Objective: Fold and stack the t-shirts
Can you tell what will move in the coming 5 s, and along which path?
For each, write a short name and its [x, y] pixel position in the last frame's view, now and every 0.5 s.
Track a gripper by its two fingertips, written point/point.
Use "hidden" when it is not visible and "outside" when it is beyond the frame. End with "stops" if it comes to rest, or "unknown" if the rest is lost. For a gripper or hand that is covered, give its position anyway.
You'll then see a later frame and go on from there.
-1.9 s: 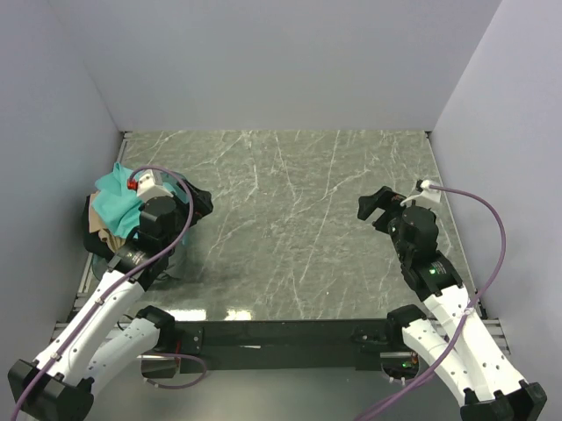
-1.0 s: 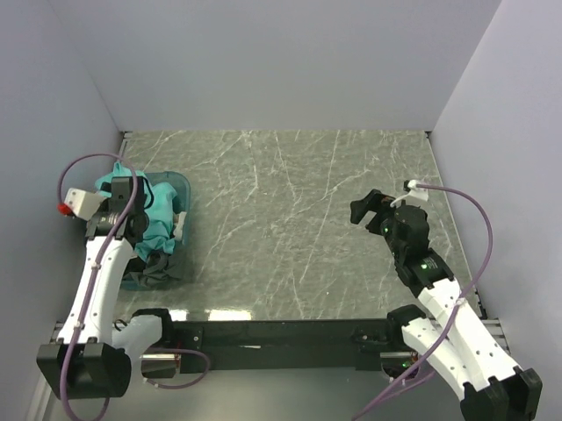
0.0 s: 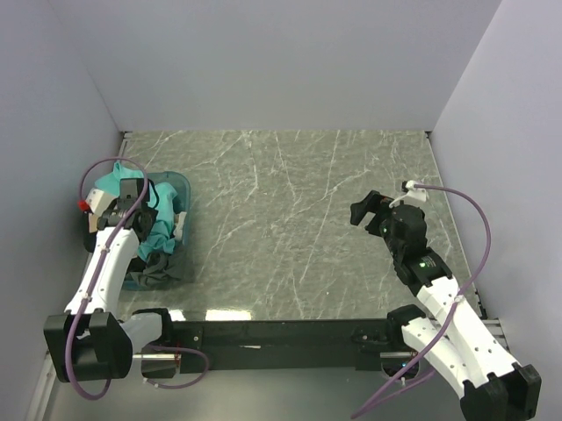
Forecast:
teal t-shirt: [138, 208] [140, 209] [141, 182] [196, 154] [287, 166] [285, 202] [281, 207] [281, 207] [281, 206] [282, 205] [283, 201]
robot's left gripper: [141, 231]/[146, 219] [145, 220]/[145, 220] [128, 153]/[128, 153] [203, 85]/[203, 85] [289, 106]/[289, 106] [227, 167]/[253, 155] [211, 212]/[236, 198] [220, 244]/[247, 234] [227, 249]/[240, 245] [233, 239]/[233, 239] [230, 223]/[230, 223]
robot's right gripper: [353, 205]/[379, 213] [354, 205]/[380, 213] [354, 205]/[380, 213] [356, 204]/[382, 213] [361, 204]/[388, 214] [353, 209]/[380, 217] [309, 237]/[336, 232] [313, 259]/[337, 257] [308, 264]/[325, 262] [314, 265]/[314, 265] [315, 238]/[315, 238]

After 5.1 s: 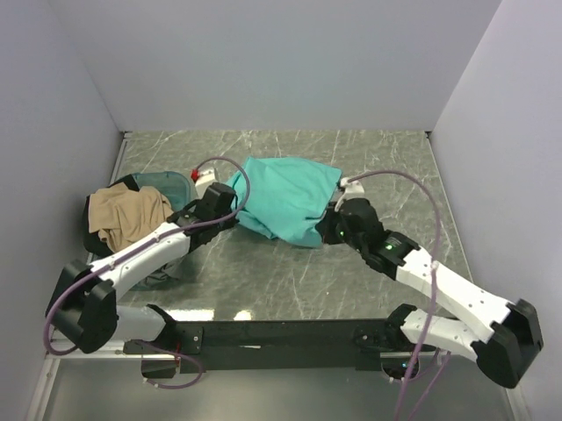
teal t-shirt: [284, 198] [295, 184] [314, 171] [295, 126] [292, 152] [294, 203] [294, 216] [294, 216] [302, 204] [310, 200] [314, 205]
robot's left gripper: [231, 216]/[231, 216] [206, 125]/[206, 125] [179, 76]/[179, 76] [206, 47]/[206, 47] [187, 97]/[187, 97] [197, 221]/[222, 204] [222, 212]/[247, 198] [224, 227]/[249, 216] [241, 194]/[266, 185] [266, 162]/[289, 158] [257, 153]/[283, 151]
robot's right gripper: [317, 225]/[317, 225] [369, 144]/[369, 144] [425, 107]/[425, 107] [369, 67]/[369, 67] [377, 128]/[377, 128] [353, 239]/[376, 248] [339, 198]/[361, 205] [323, 189]/[345, 193] [332, 198]/[353, 205] [328, 231]/[350, 238] [314, 237]/[338, 241]

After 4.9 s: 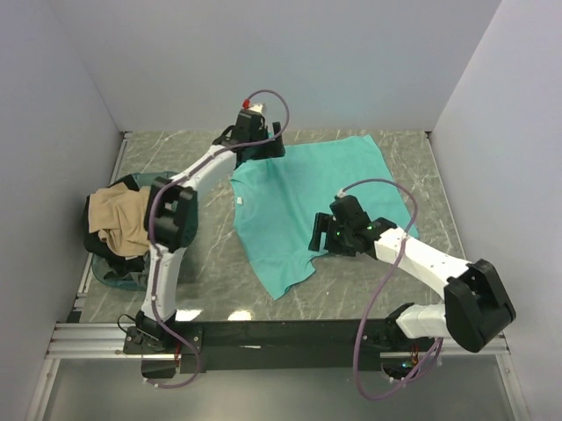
teal t-shirt: [314, 205] [314, 205] [314, 205] [306, 219] [294, 231] stops
robot's left gripper: [260, 155]/[285, 152] [265, 206]/[291, 204] [252, 230]/[279, 225] [232, 233]/[258, 225] [214, 247]/[242, 238] [248, 179]/[274, 170] [263, 170]/[286, 163] [266, 150]/[288, 144] [260, 138]/[283, 133] [228, 157]/[255, 150] [224, 188]/[250, 181]
robot's right gripper: [310, 247]/[333, 251] [355, 202]/[379, 212] [353, 211]/[377, 220] [343, 240]/[367, 250] [340, 241]/[366, 251] [326, 216]/[352, 223] [335, 214]/[360, 222] [337, 214]/[362, 223] [339, 211]/[364, 220] [346, 188]/[372, 196] [344, 175]/[368, 181]

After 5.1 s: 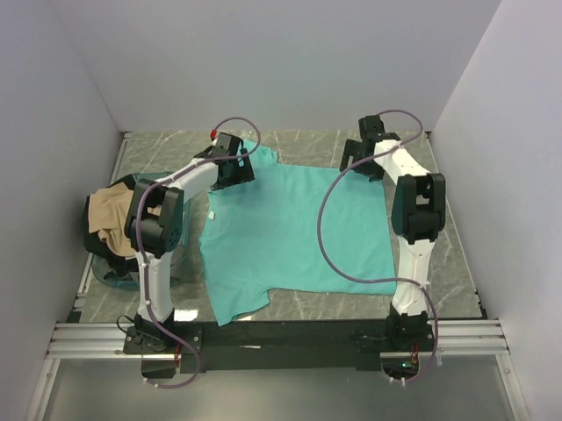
teal t-shirt: [292, 232] [293, 231] [296, 222] [298, 217] stops
robot's left gripper: [224, 187]/[249, 180] [222, 184]/[246, 176] [225, 174]/[249, 166] [226, 170]/[249, 161] [225, 161]/[253, 152] [220, 248]/[248, 239] [230, 302]/[254, 297] [233, 299]/[248, 296] [236, 297]/[237, 297] [239, 290]/[239, 290] [241, 288]/[241, 288]
robot's right gripper: [345, 175]/[369, 180] [355, 176]/[378, 181] [358, 169]/[381, 174] [362, 167]/[385, 173] [355, 148]/[385, 154] [363, 216]/[390, 228] [362, 219]/[389, 231] [362, 224]/[388, 236] [367, 237]/[393, 252] [367, 256]/[387, 277] [366, 268]/[385, 290]

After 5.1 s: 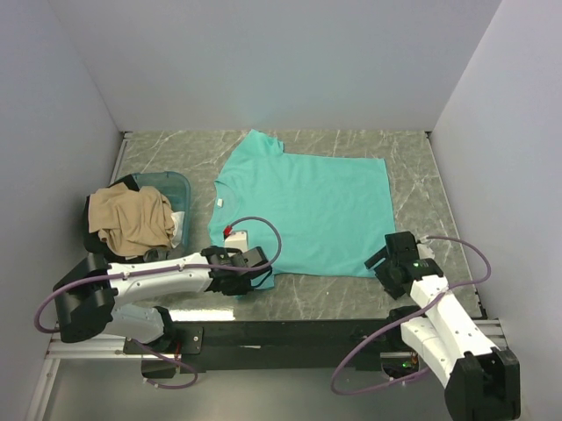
teal t-shirt: [299, 217] [299, 216] [299, 214] [299, 208] [299, 202] [299, 198] [299, 196] [299, 195] [299, 195] [299, 195] [296, 205]
robot's left gripper: [241, 288]/[241, 288] [238, 284]/[238, 284] [236, 281]/[236, 281] [236, 256]/[236, 256] [237, 228]/[237, 228] [240, 208]/[240, 208] [240, 197]/[240, 197] [238, 195]/[243, 196] [227, 188]/[255, 190] [232, 215]/[259, 212] [226, 234]/[253, 228]
robot's right gripper: [369, 267]/[385, 287] [380, 273]/[383, 277] [382, 274]/[382, 274] [384, 252]/[384, 252] [384, 236]/[384, 236] [385, 227]/[385, 227] [382, 219]/[382, 219] [379, 214]/[380, 214] [374, 194]/[396, 210] [353, 214]/[376, 225] [352, 230]/[375, 241]

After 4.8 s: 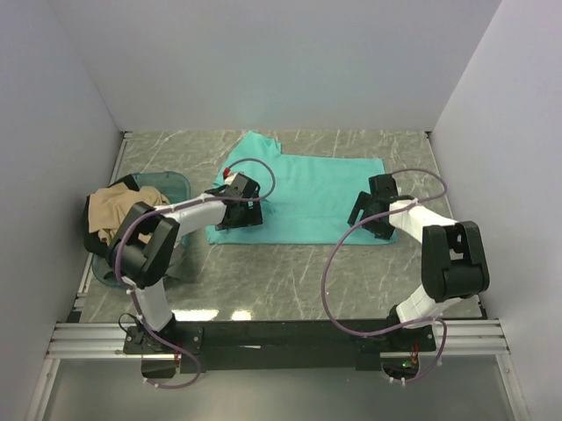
teal t-shirt: [298, 196] [293, 220] [290, 233] stops
robot's left gripper: [228, 227]/[255, 223] [222, 255]/[251, 248] [219, 258]/[249, 251] [228, 163]/[255, 152] [233, 164]/[255, 156] [241, 170]/[251, 166] [245, 170]/[246, 170] stops
robot's right gripper: [352, 225]/[375, 235] [354, 247]/[377, 259] [357, 244]/[379, 259] [357, 215]/[381, 228] [356, 219]/[380, 230] [356, 220]/[380, 231] [356, 218]/[380, 230] [362, 172]/[386, 186] [362, 170]/[381, 178] [365, 179]/[383, 185] [369, 185]/[383, 190]

